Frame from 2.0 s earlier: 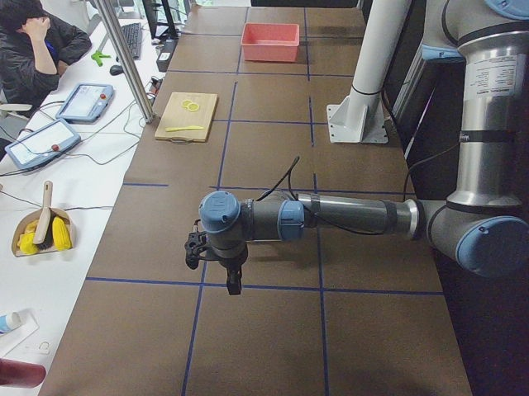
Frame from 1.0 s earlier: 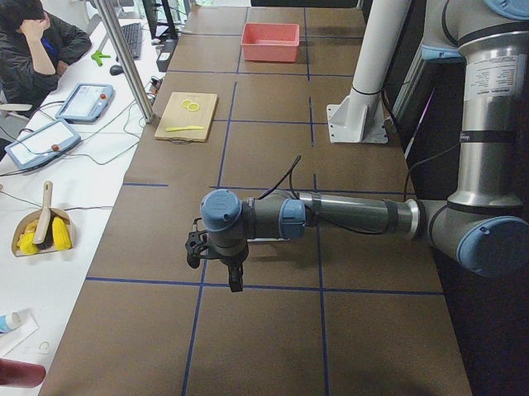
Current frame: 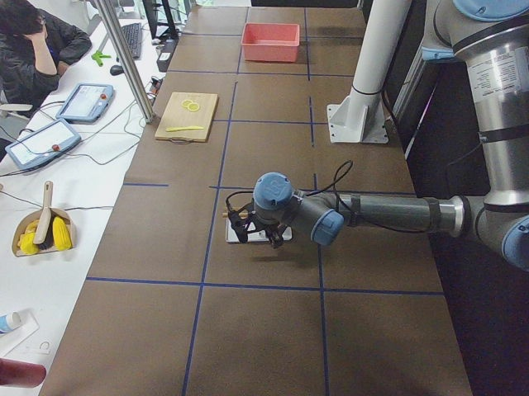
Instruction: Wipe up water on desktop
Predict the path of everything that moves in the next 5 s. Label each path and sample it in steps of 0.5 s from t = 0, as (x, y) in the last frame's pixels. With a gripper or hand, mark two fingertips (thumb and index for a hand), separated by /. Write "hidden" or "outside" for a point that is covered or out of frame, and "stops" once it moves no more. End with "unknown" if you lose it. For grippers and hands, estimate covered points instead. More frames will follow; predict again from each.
grey and pink cloth: hidden hidden hidden (275, 228) (276, 227) (276, 227) (276, 227) (276, 226) (277, 224) (276, 218) (269, 198)
hand on the left: (44, 23)/(39, 18) (40, 22)/(31, 16) (35, 21)/(24, 14) (39, 25)/(29, 18) (52, 33)/(47, 27) (65, 41)/(66, 36) (72, 48)/(77, 44) (72, 54)/(78, 51) (71, 57)/(78, 55) stops
robot's left gripper: (270, 241)/(258, 216) (275, 237)/(262, 214) (281, 229)/(268, 208) (282, 227)/(271, 207) (281, 223)/(273, 210) (282, 222)/(275, 211) (281, 221)/(276, 212) (280, 219)/(277, 214) (279, 215)/(279, 214) (281, 208)/(280, 208) (274, 191)/(273, 190)

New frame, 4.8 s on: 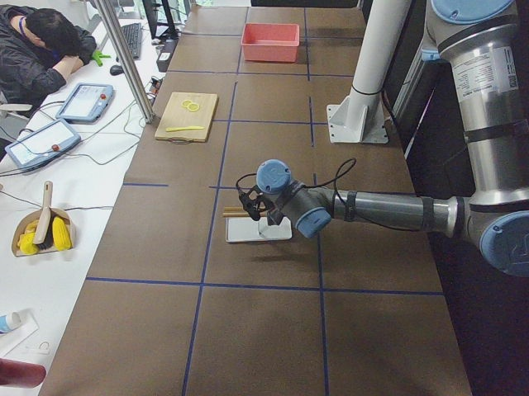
grey and pink cloth: (275, 215) (262, 180) (248, 146) (240, 122) (236, 110) (232, 98) (239, 94) (246, 90) (251, 86) (256, 82) (257, 81)
robot's left gripper: (279, 203)/(279, 203) (267, 172)/(266, 171) (247, 133)/(246, 132) (238, 111)/(238, 111) (236, 99)/(235, 98) (231, 90)/(231, 90) (233, 88)/(233, 87) (247, 82)/(247, 81) (254, 74)/(253, 74) stops
robot's right gripper: outside outside (244, 4)/outside (230, 22)/(225, 16) (232, 40)/(222, 35) (251, 59)/(238, 54) (263, 72)/(249, 65) (267, 76)/(253, 69) (270, 80)/(256, 72) (270, 81)/(258, 74) (265, 79)/(263, 78)

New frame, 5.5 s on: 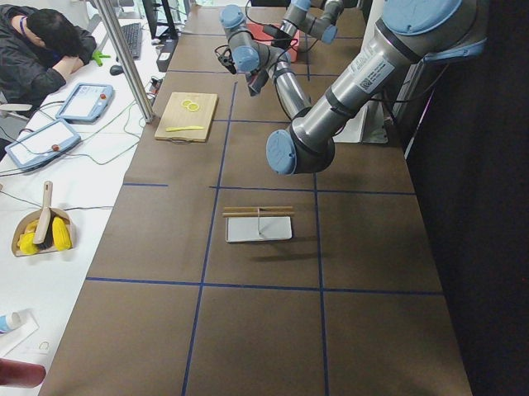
grey and pink cloth: (257, 81) (257, 80) (257, 78) hidden hidden hidden (264, 78) (270, 83) (277, 89) hidden hidden
hand on the left: (71, 58)/(78, 56) (71, 58)/(78, 56) (71, 58)/(78, 56) (71, 58)/(78, 56) (69, 53)/(75, 52) (67, 48)/(73, 47) (65, 44)/(70, 42) (63, 44)/(68, 43) (60, 46)/(66, 44) (62, 47)/(67, 44) (65, 46)/(70, 42)
robot's left gripper: (255, 74)/(254, 73) (258, 78)/(248, 68) (255, 83)/(241, 70) (249, 91)/(234, 75) (247, 104)/(235, 85) (241, 118)/(230, 98) (239, 121)/(227, 100) (237, 121)/(226, 99) (236, 120)/(225, 99) (235, 129)/(224, 107) (238, 174)/(233, 151)
robot's right gripper: (265, 78)/(264, 77) (264, 77)/(264, 77) (255, 67)/(254, 67) (254, 55)/(253, 54) (261, 53)/(261, 52) (267, 58)/(267, 58) (268, 70)/(268, 69) (272, 79)/(272, 78) (282, 85)/(282, 84) (291, 92)/(290, 91) (285, 90)/(285, 90)

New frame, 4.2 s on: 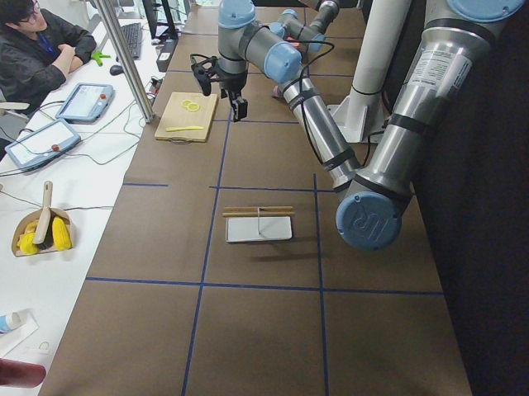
grey and pink cloth: (279, 91) hidden hidden hidden hidden hidden hidden hidden hidden (247, 32) (259, 29)
hand on the left: (60, 47)/(65, 45) (63, 46)/(68, 43) (66, 46)/(71, 42) (70, 45)/(73, 41) (71, 46)/(75, 41) stops
robot's left gripper: (236, 121)/(224, 99) (235, 146)/(227, 124) (238, 182)/(234, 158) (239, 188)/(235, 164) (240, 189)/(235, 165) (239, 191)/(235, 167) (237, 193)/(233, 168) (234, 203)/(231, 178) (236, 235)/(236, 208) (228, 275)/(230, 246) (225, 291)/(228, 262)
robot's right gripper: (286, 87)/(285, 87) (291, 93)/(291, 92) (279, 87)/(279, 87) (261, 74)/(261, 73) (255, 67)/(254, 67) (267, 80)/(267, 79) (282, 94)/(282, 94) (280, 87)/(280, 87) (258, 52)/(258, 52) (249, 17)/(249, 17) (266, 11)/(266, 11)

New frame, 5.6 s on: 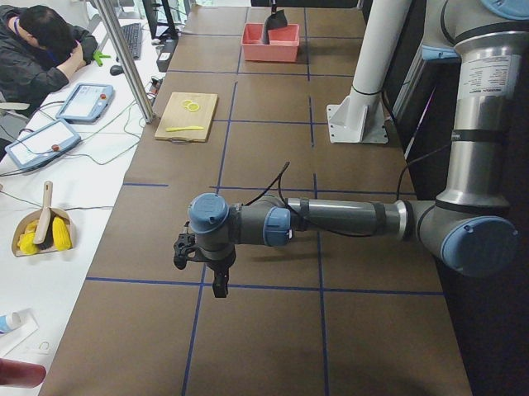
grey and pink cloth: (274, 26) (275, 31) (276, 36) (277, 42) stops
robot's left gripper: (224, 292)/(228, 262) (224, 292)/(228, 263) (223, 294)/(226, 264) (223, 295)/(226, 265) (225, 299)/(228, 269) (225, 299)/(228, 269) (226, 297)/(228, 267) (235, 299)/(239, 269) (230, 298)/(233, 267) stops
robot's right gripper: (275, 20)/(274, 19) (274, 20)/(273, 15) (266, 11)/(264, 5) (268, 4)/outside (264, 1)/outside (262, 6)/(263, 1) stops

